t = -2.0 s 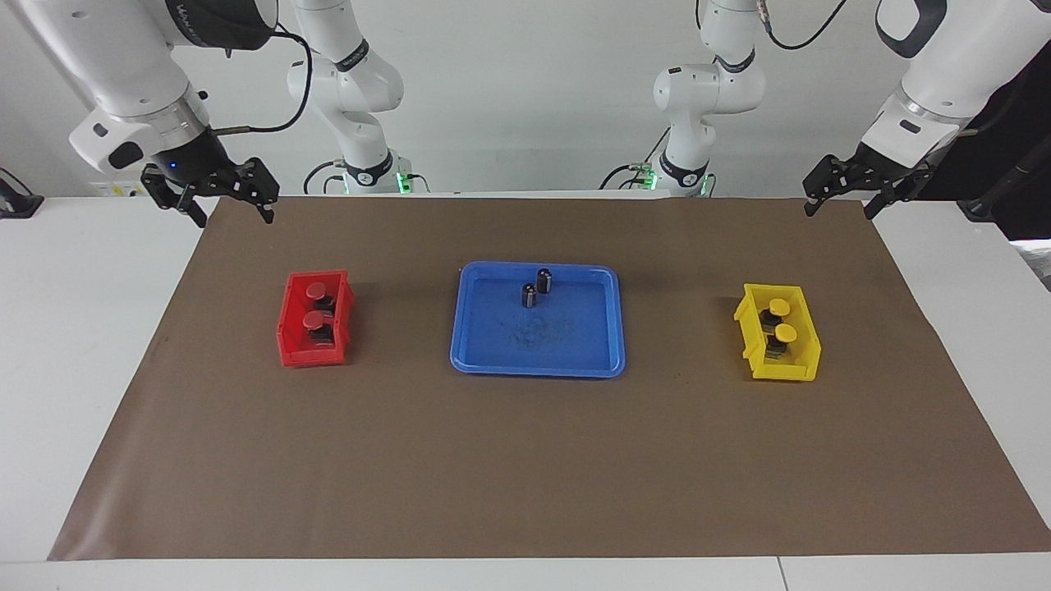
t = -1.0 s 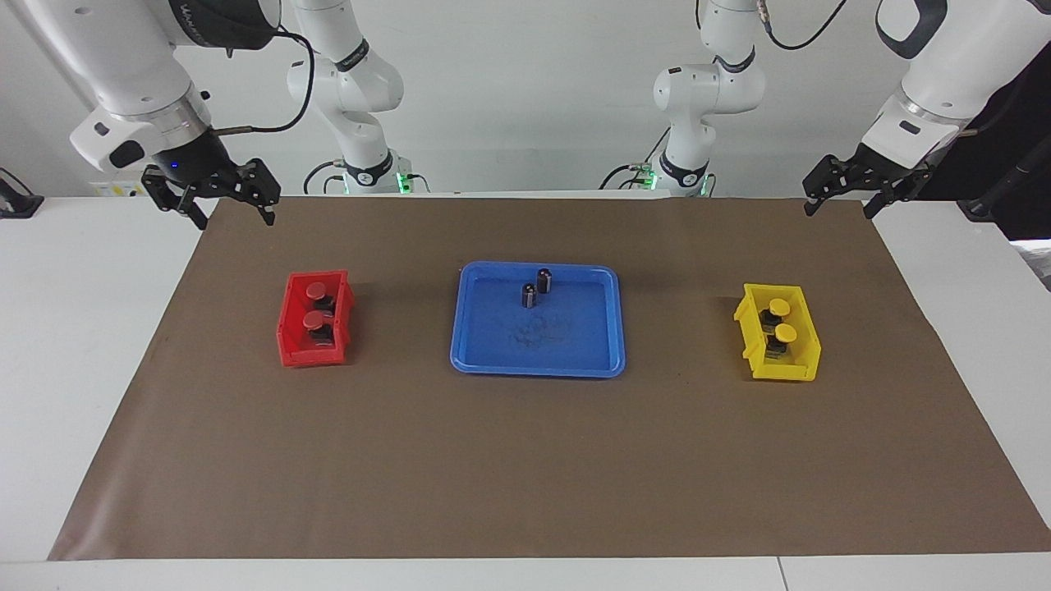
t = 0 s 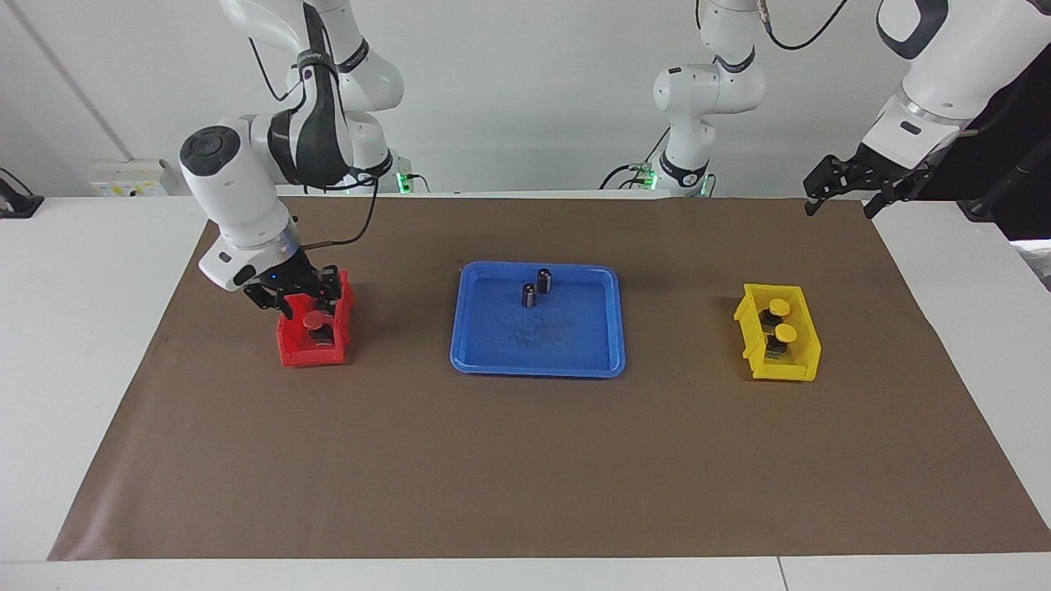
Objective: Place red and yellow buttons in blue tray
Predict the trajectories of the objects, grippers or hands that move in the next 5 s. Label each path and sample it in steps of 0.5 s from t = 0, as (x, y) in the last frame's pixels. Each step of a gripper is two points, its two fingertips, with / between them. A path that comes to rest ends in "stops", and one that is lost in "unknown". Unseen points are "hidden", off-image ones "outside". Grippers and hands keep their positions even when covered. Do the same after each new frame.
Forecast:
red push button: (319, 327) (319, 327) (319, 327) (319, 327) (319, 327) (319, 327) (316, 324) (325, 309) (460, 310) (529, 330) (534, 332)
robot's left gripper: (813, 211)/(869, 213) (809, 210)/(863, 212) (807, 210)/(860, 211) (799, 208)/(851, 209) (798, 208)/(850, 208) (798, 210)/(850, 210) (819, 243)/(868, 240) (802, 302)/(841, 300) (775, 339)/(810, 336) (775, 340)/(795, 339) (782, 331)/(802, 330)
robot's right gripper: (292, 317)/(331, 312) (301, 327)/(334, 323) (296, 328)/(328, 325) (298, 326)/(330, 323) (299, 324)/(330, 321) (300, 324)/(324, 322) (301, 325)/(322, 323) (285, 301)/(309, 298) (457, 303)/(481, 304) (523, 326)/(544, 328) (521, 329)/(542, 331)

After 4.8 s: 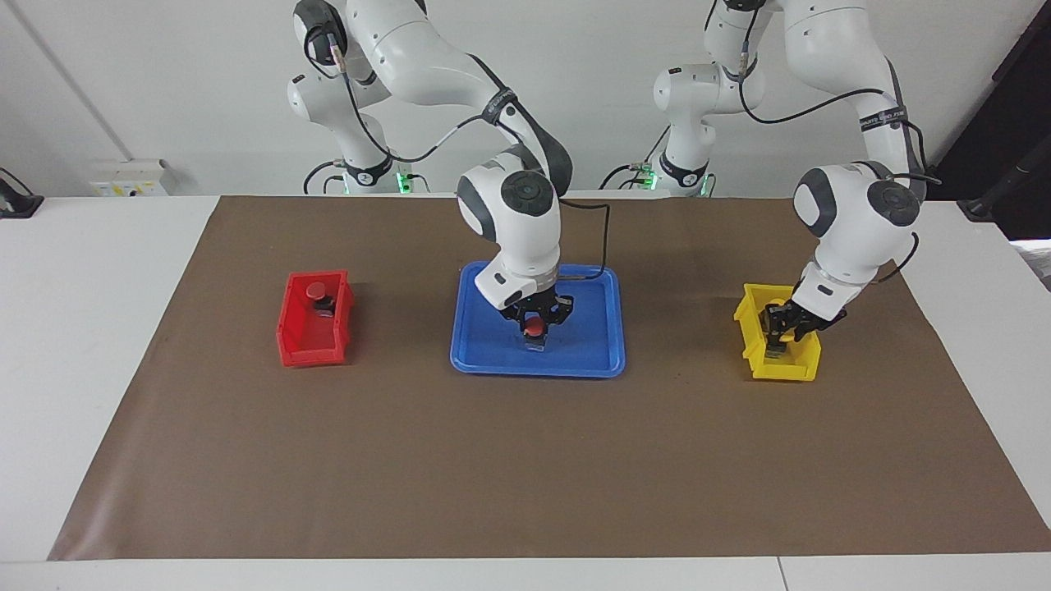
red push button: (320, 299) (320, 299) (320, 299) (320, 299) (320, 299) (320, 299) (320, 299) (318, 296) (406, 294) (474, 314) (481, 327)
yellow push button: (780, 338) (801, 311) (688, 295) (589, 302) (581, 319) (574, 332) stops
robot's left gripper: (776, 340)/(796, 339) (810, 305)/(833, 304) (684, 291)/(706, 288) (583, 301)/(604, 298) (569, 328)/(588, 324) (566, 332)/(586, 328) (572, 317)/(616, 307) (699, 281)/(749, 274) (806, 219)/(860, 220) (792, 292)/(837, 289) (765, 307)/(803, 305)
robot's right gripper: (524, 329)/(544, 331) (511, 327)/(546, 331) (344, 296)/(385, 296) (300, 286)/(336, 281) (293, 296)/(326, 290) (299, 298)/(329, 292) (305, 299)/(331, 295) (303, 294)/(324, 290) (380, 285)/(404, 284) (470, 317)/(491, 317) (470, 325)/(490, 325)

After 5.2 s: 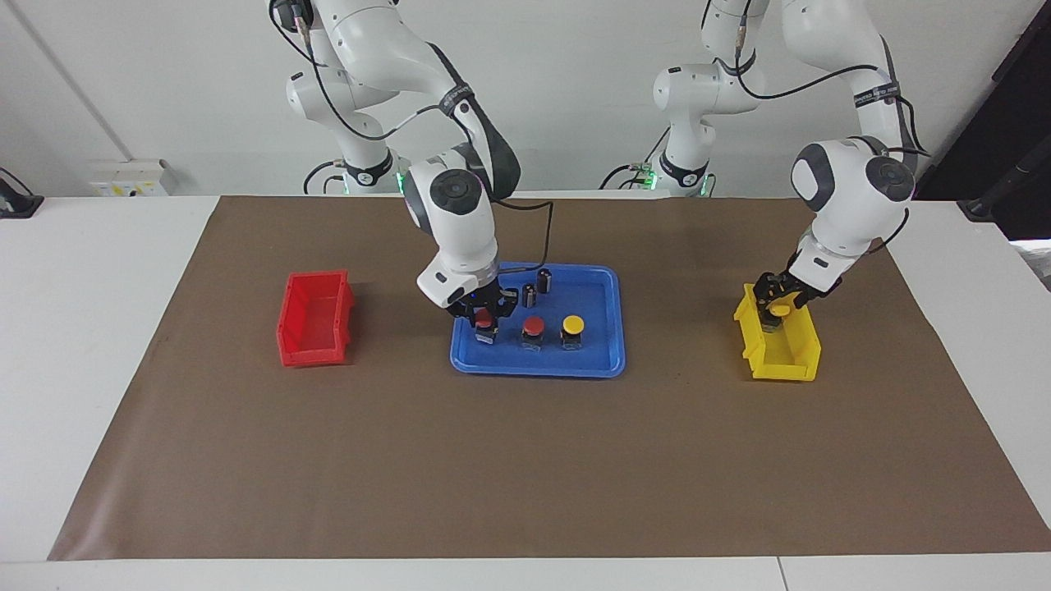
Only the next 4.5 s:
yellow push button: (775, 314) (777, 315) (778, 284) (674, 301) (612, 317) (605, 325) stops
robot's left gripper: (762, 308)/(798, 306) (769, 311)/(788, 310) (778, 275)/(799, 273) (637, 293)/(656, 292) (599, 315)/(617, 314) (596, 320)/(615, 319) (587, 322)/(618, 320) (594, 310)/(635, 306) (706, 260)/(759, 263) (796, 204)/(851, 210)
robot's right gripper: (474, 325)/(494, 325) (444, 332)/(486, 333) (335, 267)/(393, 274) (219, 209)/(280, 212) (211, 208)/(272, 209) stops

